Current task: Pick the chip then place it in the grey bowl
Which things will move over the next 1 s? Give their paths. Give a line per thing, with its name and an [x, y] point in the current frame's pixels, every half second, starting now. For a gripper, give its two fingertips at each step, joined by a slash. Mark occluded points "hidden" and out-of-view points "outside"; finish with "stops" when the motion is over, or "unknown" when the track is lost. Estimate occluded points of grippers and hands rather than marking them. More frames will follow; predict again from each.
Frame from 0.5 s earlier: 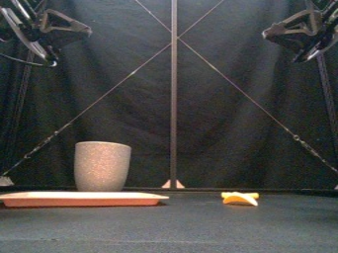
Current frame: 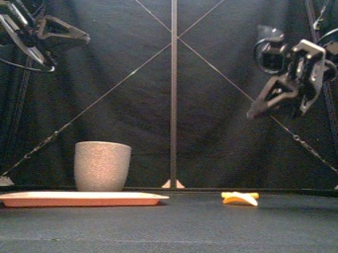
left gripper: [89, 37]/[88, 41] [87, 44]/[86, 48] [86, 50]/[84, 53]
right gripper: [248, 115]/[250, 117] [239, 180]/[245, 181] [240, 198]/[247, 196]

